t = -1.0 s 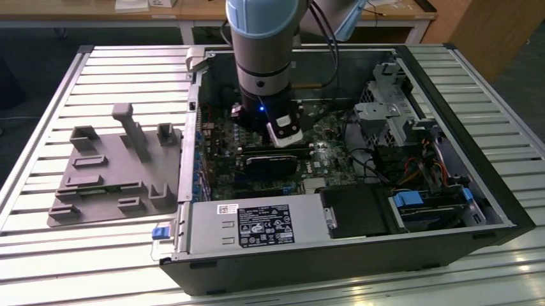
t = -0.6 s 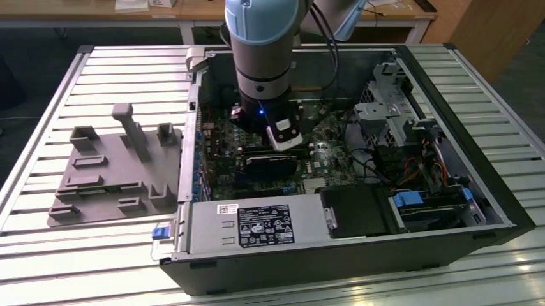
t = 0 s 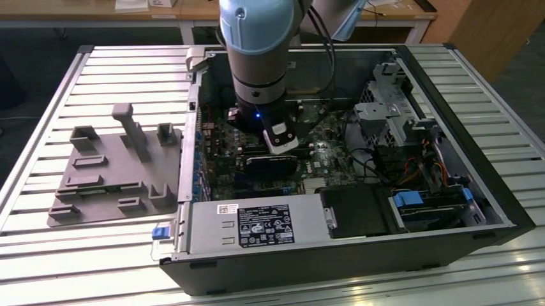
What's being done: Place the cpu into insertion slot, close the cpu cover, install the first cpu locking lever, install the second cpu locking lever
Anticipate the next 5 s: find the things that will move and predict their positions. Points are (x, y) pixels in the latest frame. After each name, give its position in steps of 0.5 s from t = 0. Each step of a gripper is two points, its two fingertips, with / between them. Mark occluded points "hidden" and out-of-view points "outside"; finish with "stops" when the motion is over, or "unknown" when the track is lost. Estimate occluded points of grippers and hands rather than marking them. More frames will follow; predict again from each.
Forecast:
gripper: (264, 143)/(264, 143) (262, 144)/(262, 144) (262, 144)/(261, 144) (261, 144)/(261, 144) (260, 145)/(260, 145) (260, 145)/(260, 145) (260, 142)/(260, 142) (260, 138)/(260, 138) (266, 139)/(265, 139) (274, 139)/(274, 139) (280, 138)/(280, 138)

